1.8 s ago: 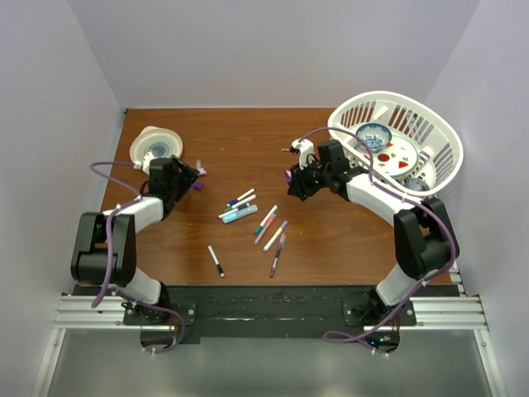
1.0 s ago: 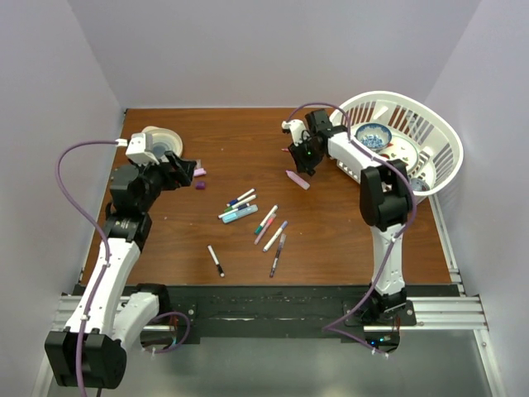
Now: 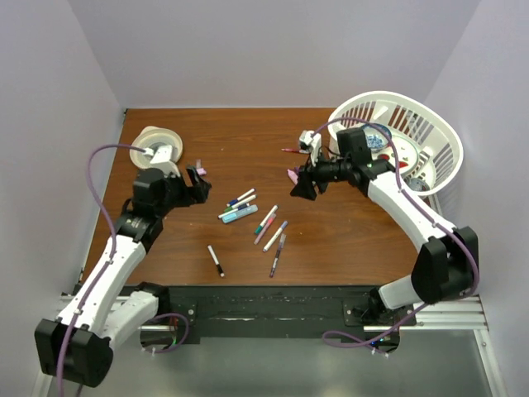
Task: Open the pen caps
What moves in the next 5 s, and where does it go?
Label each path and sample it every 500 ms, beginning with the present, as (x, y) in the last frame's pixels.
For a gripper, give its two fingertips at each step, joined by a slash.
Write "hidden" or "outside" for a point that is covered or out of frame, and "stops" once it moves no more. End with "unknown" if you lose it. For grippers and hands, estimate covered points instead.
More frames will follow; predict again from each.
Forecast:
white marker body with black tip: (214, 256) hidden hidden hidden (252, 228) (258, 230) (269, 234) (279, 238) (276, 219) (270, 211) (266, 208)
black marker cap: (221, 270) (221, 270) (220, 271) (218, 271) (236, 254) (252, 245) (260, 244) (267, 244) (264, 216) (258, 203) (249, 193)
robot's left gripper: (188, 188)/(211, 185) (211, 245)/(224, 240) (211, 267)/(223, 264) (215, 271)/(219, 270) (227, 258)/(230, 258) (279, 239)/(281, 240) (285, 248)/(286, 249) (267, 233)/(278, 239) (249, 212)/(263, 210) (253, 198)/(261, 194) (261, 195)/(261, 195)
robot's right gripper: (291, 193)/(297, 180) (285, 196)/(289, 184) (284, 195)/(288, 184) (284, 195)/(288, 184) (284, 214)/(286, 192) (290, 248)/(281, 220) (292, 245)/(286, 231) (288, 245)/(288, 244) (271, 219)/(271, 218) (264, 214)/(265, 213) (262, 214)/(262, 214)

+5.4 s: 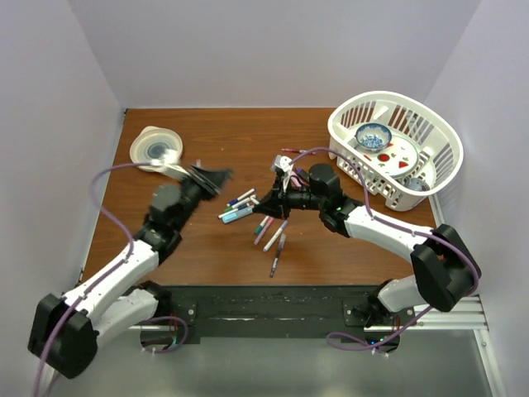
white marker body with black tip: (260, 204) (278, 199) (285, 199) (294, 198) (303, 197) stops
black marker cap: (229, 174) (191, 187) (192, 200) (198, 195) (198, 195) (198, 195) hidden hidden hidden hidden hidden
robot's left gripper: (228, 170)/(229, 169) (181, 173)/(183, 172) (189, 203)/(192, 198) (181, 188)/(194, 174) (183, 171)/(202, 169) (190, 178)/(209, 178) (194, 179)/(212, 180) (198, 181)/(215, 183) (203, 183)/(220, 186) (206, 186)/(224, 190) (212, 192)/(231, 197)
robot's right gripper: (254, 209)/(254, 208) (272, 210)/(272, 209) (281, 205)/(282, 205) (292, 200)/(293, 200) (300, 195)/(302, 194) (299, 193)/(304, 189) (293, 201)/(299, 191) (296, 205)/(300, 196) (298, 207)/(301, 198) (310, 201)/(314, 192) (310, 198)/(314, 189)

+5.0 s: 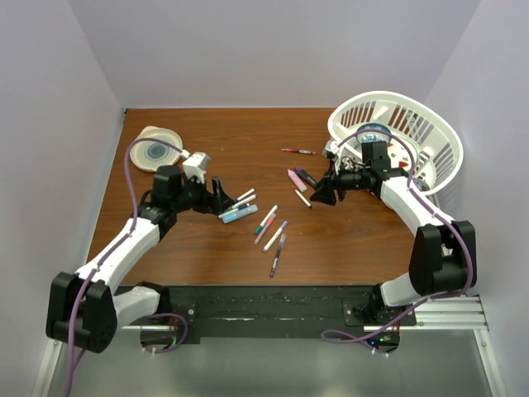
white marker body with green tip: (268, 217) (268, 217) (268, 217) (268, 217) (268, 217) hidden (279, 210) (282, 231) (285, 240) (275, 214) (269, 209)
green marker cap: (258, 230) (258, 230) (258, 230) (258, 230) (258, 230) (257, 230) (267, 225) (274, 247) (272, 248) (261, 210) (258, 200)
robot's left gripper: (216, 197)/(234, 202) (249, 211)/(262, 217) (262, 213)/(266, 215) (260, 220)/(264, 222) (257, 226)/(262, 229) (257, 226)/(259, 227) (267, 221)/(269, 223) (279, 248)/(280, 249) (278, 248)/(279, 249) (252, 200)/(265, 207) (250, 196)/(259, 193)
robot's right gripper: (310, 198)/(314, 189) (307, 203)/(310, 195) (306, 205)/(309, 197) (306, 205)/(309, 197) (306, 205)/(309, 197) (306, 206)/(309, 198) (293, 228)/(292, 213) (296, 249)/(286, 226) (291, 244)/(291, 244) (279, 220)/(279, 218) (268, 214)/(269, 212)

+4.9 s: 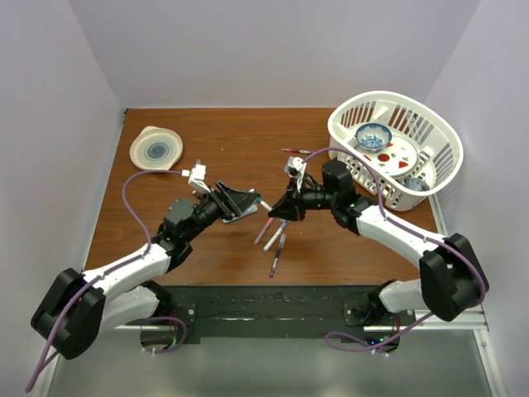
white marker body with green tip: (269, 208) (266, 209) (263, 212) (264, 214) (278, 206) (283, 201) (301, 191) (313, 196) (315, 203) stops
green marker cap: (259, 200) (256, 200) (254, 200) hidden (189, 197) (195, 199) (198, 200) hidden hidden hidden hidden
robot's left gripper: (250, 197)/(259, 194) (256, 196)/(260, 194) (247, 190)/(248, 189) (180, 160)/(181, 158) (188, 204)/(190, 201) (187, 201)/(195, 187) (174, 168)/(194, 161) (190, 180)/(212, 183) (203, 187)/(223, 192) (238, 214)/(249, 219) (266, 218)/(276, 223)
robot's right gripper: (269, 214)/(269, 212) (264, 213)/(264, 212) (258, 212)/(259, 211) (265, 222)/(266, 221) (279, 214)/(280, 213) (282, 211)/(283, 210) (306, 190)/(308, 189) (313, 199)/(315, 198) (311, 202)/(316, 198) (306, 199)/(314, 188) (303, 197)/(309, 185)

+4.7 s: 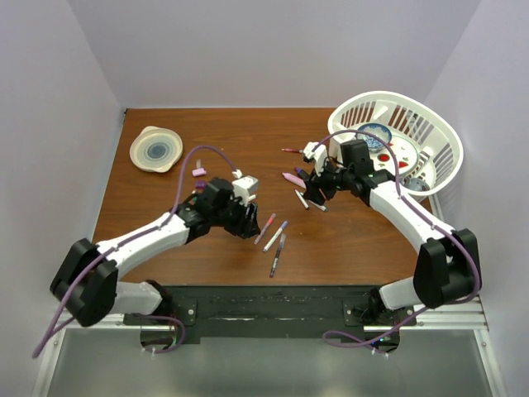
slim pink pen body: (264, 229) (264, 229) (263, 229) (256, 223) (255, 205) (268, 202) (273, 201) (272, 203) (272, 205) (273, 206) (276, 206)
translucent pink pen cap: (271, 219) hidden hidden hidden (254, 189) (263, 187) (266, 186) (264, 187) (263, 190) (265, 191) (269, 193)
robot's left gripper: (250, 225)/(260, 231) (267, 216)/(277, 221) (270, 216)/(273, 218) (262, 208)/(264, 209) (253, 187)/(255, 187) (264, 185)/(266, 184) (267, 187)/(272, 186) (268, 190)/(274, 189) (270, 191)/(271, 190) (272, 192)/(274, 192) (278, 195)/(279, 195)
robot's right gripper: (303, 196)/(310, 184) (306, 195)/(312, 182) (306, 195)/(312, 182) (304, 201)/(308, 188) (282, 219)/(285, 207) (267, 222)/(273, 214) (268, 219)/(269, 218) (267, 221)/(268, 220) (267, 224)/(267, 223) (269, 228)/(273, 214) (270, 215)/(273, 208)

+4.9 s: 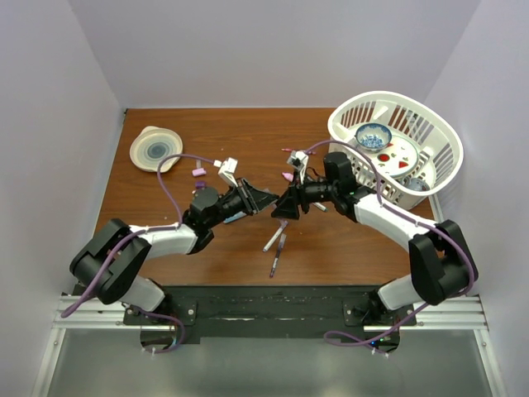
white marker body with black tip: hidden (302, 199) hidden hidden hidden hidden (302, 199) (294, 205) (285, 212) (280, 216) (280, 216)
slim pink pen body: (276, 208) (275, 198) (280, 208) (284, 214) (286, 213) (295, 205) (310, 201) (313, 203) stops
translucent pink pen cap: (269, 194) (269, 184) hidden hidden hidden (195, 185) (195, 186) hidden hidden hidden hidden
robot's left gripper: (277, 196)/(278, 196) (275, 184)/(277, 184) (221, 151)/(222, 150) (198, 197)/(200, 196) (191, 199)/(194, 194) (188, 195)/(197, 181) (189, 159)/(209, 154) (191, 182)/(214, 184) (205, 188)/(223, 192) (208, 193)/(222, 195) (204, 191)/(220, 194)
robot's right gripper: (271, 215)/(275, 206) (268, 207)/(268, 206) (267, 226)/(267, 225) (277, 219)/(277, 218) (279, 218)/(279, 217) (286, 210)/(287, 209) (305, 201)/(306, 200) (310, 206)/(313, 203) (308, 207)/(311, 203) (284, 220)/(288, 212) (281, 212)/(285, 204)

